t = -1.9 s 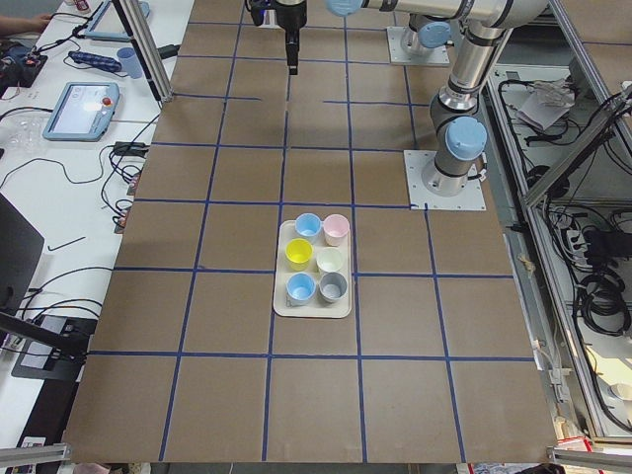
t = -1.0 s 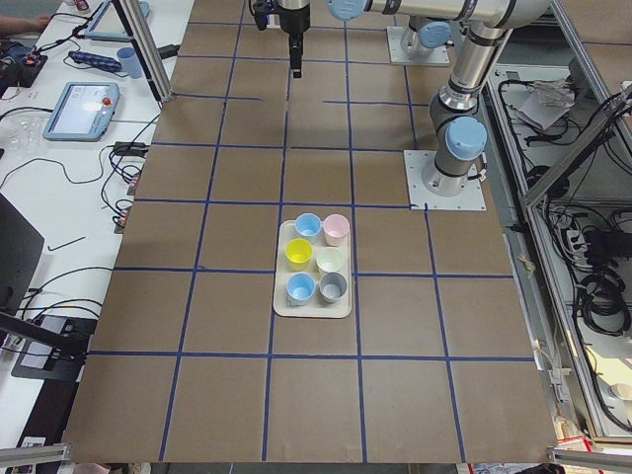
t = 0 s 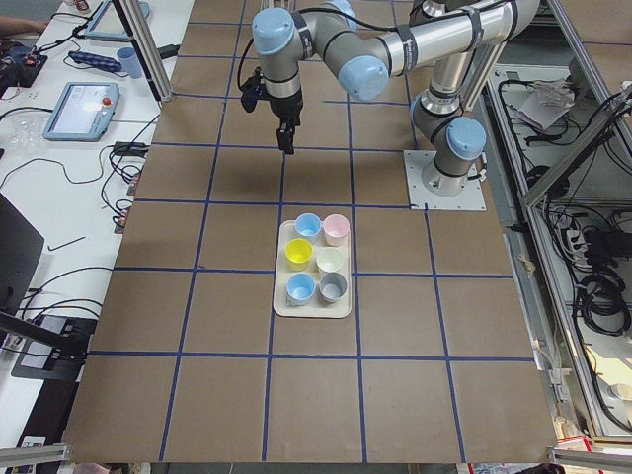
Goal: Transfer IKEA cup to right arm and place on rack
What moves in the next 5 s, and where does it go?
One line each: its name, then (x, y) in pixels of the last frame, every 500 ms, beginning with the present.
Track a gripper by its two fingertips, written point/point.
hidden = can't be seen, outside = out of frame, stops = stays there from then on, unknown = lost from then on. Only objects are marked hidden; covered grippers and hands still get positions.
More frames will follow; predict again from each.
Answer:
yellow plastic cup: (299, 255) (299, 255) (299, 255) (299, 255) (299, 255) (299, 255) (299, 255) (301, 255) (295, 247) (285, 233) (280, 158)
robot's left gripper: (290, 155)/(296, 129) (278, 208)/(288, 181) (272, 248)/(287, 221) (271, 266)/(288, 241) (277, 269)/(293, 245) (282, 279)/(298, 255) (286, 280)/(300, 258) (293, 269)/(297, 263) (294, 265)/(294, 264) (278, 247)/(279, 246) (270, 170)/(270, 169)

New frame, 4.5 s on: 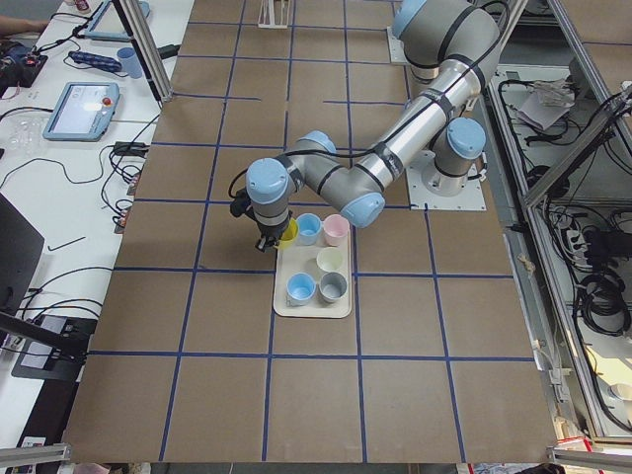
yellow plastic cup: (284, 232) (279, 151) (275, 70) hidden hidden hidden hidden hidden hidden hidden hidden
robot's left gripper: (277, 243)/(277, 242) (269, 162)/(270, 161) (272, 80)/(272, 79) (278, 33)/(278, 32) outside outside outside stops

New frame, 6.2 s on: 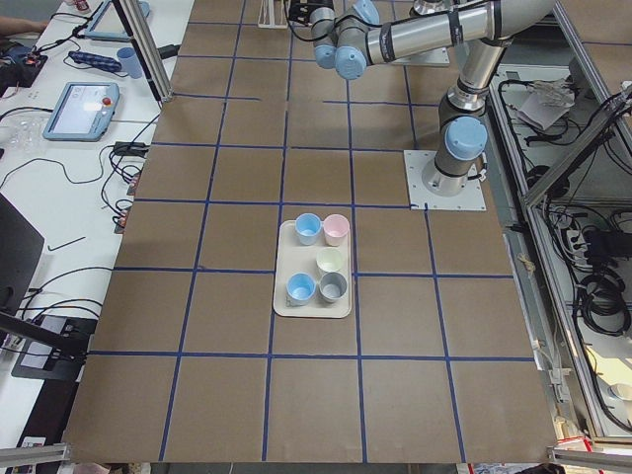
robot's left gripper: outside outside (303, 14)/outside (306, 54)/(310, 26) (302, 96)/(306, 69) (294, 120)/(299, 97) (291, 93)/(299, 73) (295, 81)/(301, 62) stops

